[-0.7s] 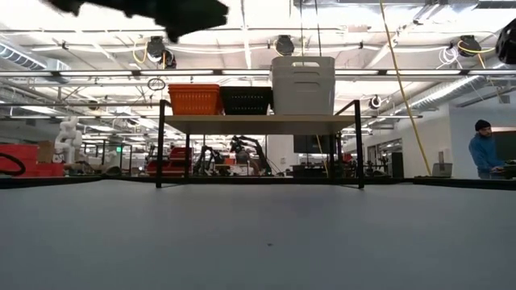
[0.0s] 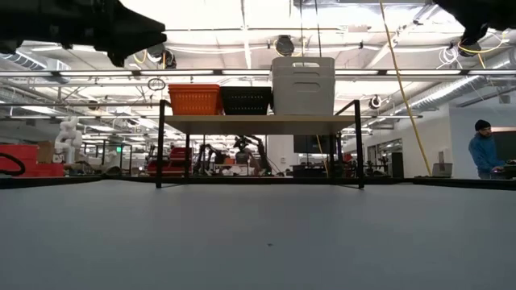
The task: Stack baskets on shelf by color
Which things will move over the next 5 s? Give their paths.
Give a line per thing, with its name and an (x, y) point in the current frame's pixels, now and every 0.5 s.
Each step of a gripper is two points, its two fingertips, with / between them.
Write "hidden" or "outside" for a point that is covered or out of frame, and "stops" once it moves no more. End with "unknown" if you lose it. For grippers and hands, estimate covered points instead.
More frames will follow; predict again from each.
left gripper: (164, 27)/(166, 38) (167, 20)/(171, 31) (163, 19)/(168, 31) (149, 30)/(153, 40) (135, 40)/(139, 49) (124, 52)/(129, 60) (124, 62)/(129, 70) (127, 70)/(131, 78) stops
right gripper: (429, 0)/(425, 0) (427, 0)/(423, 3) (423, 3)/(419, 7) (417, 10)/(413, 15) (411, 16)/(406, 23) (412, 25)/(407, 32) (414, 28)/(409, 35) (416, 29)/(410, 36) stops

